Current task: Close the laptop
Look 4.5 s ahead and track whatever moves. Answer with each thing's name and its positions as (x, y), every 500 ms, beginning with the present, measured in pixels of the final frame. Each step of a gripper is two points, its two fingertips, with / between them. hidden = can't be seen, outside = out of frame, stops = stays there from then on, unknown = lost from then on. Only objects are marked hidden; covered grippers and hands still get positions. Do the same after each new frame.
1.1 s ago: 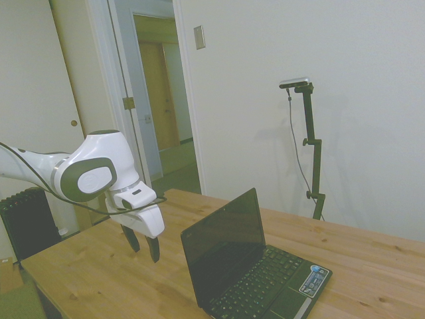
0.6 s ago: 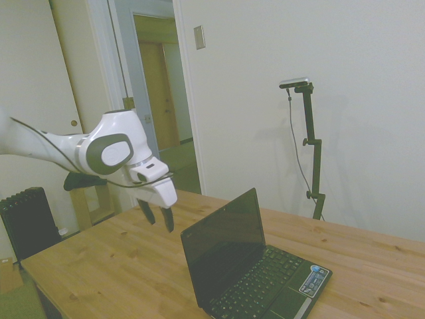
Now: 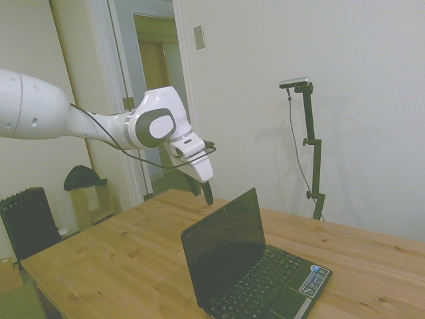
black laptop: (250, 267) (250, 267) (250, 267) (250, 267) (250, 268) (254, 270) (258, 272) (262, 275) (265, 281) (268, 287)
gripper: (210, 201)/(198, 192) (195, 195)/(192, 184) (188, 203)/(190, 189) (190, 210)/(193, 194) (196, 209)/(198, 200) (205, 211)/(206, 207) (217, 216)/(217, 216) (240, 241)/(240, 241) (271, 271)/(271, 271) (284, 294)/(284, 294)

